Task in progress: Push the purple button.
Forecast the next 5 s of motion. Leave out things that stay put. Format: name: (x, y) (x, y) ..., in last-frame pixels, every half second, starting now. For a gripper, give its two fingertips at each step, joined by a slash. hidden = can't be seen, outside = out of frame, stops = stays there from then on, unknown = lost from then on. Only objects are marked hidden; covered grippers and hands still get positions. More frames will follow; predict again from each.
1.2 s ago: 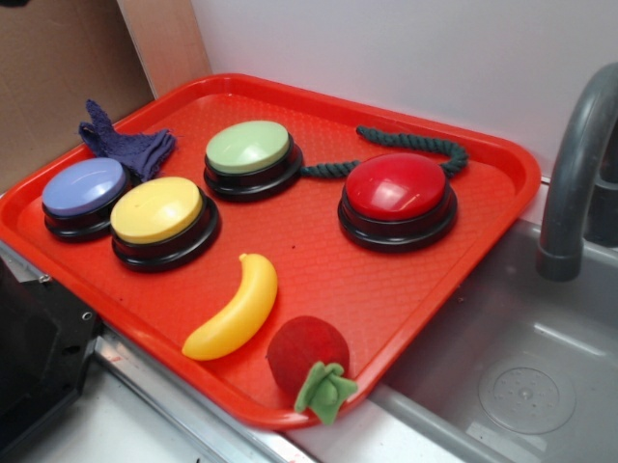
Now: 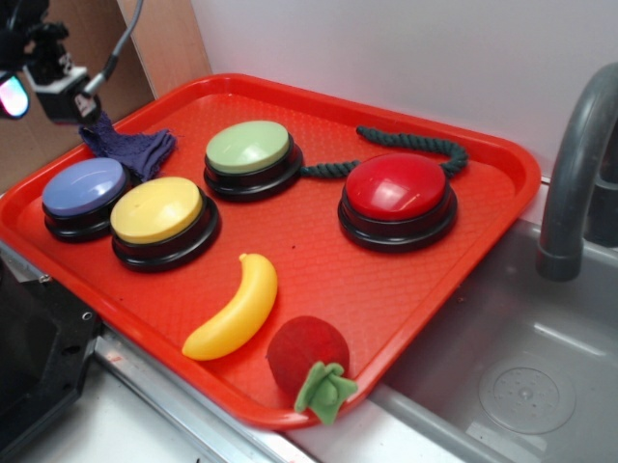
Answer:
robot's right gripper: (19, 118)/(78, 125) (33, 136)/(90, 148) (49, 142)/(101, 154) (48, 143)/(100, 155) (32, 164)/(88, 172) (55, 174)/(109, 183) (71, 169)/(125, 178) (69, 144)/(125, 149) (64, 136)/(120, 142) (59, 126)/(115, 131) (50, 111)/(108, 116)

